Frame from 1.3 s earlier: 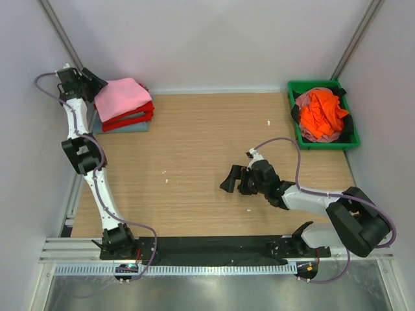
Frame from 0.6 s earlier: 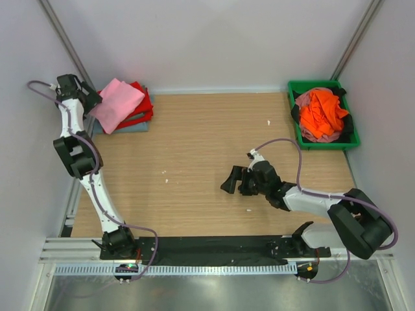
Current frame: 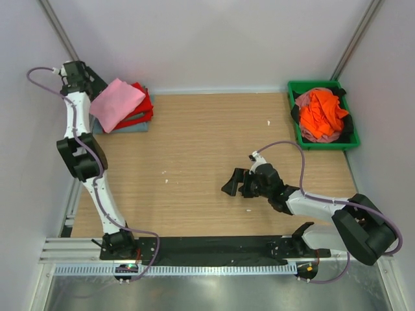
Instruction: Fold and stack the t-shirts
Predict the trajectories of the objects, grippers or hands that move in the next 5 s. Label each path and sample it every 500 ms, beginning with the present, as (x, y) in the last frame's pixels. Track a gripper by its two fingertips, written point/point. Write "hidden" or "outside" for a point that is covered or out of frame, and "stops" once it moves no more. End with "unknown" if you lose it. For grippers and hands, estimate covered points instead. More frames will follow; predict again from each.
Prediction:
robot's left gripper: (91, 101)/(105, 87) (119, 87)/(134, 78) (119, 85)/(126, 82) (122, 85)/(127, 83) (124, 85)/(127, 83) (130, 83)/(130, 83) (137, 80)/(137, 80) (134, 83)/(151, 79) (168, 50)/(192, 49) (205, 147)/(228, 158) (133, 163)/(160, 166)

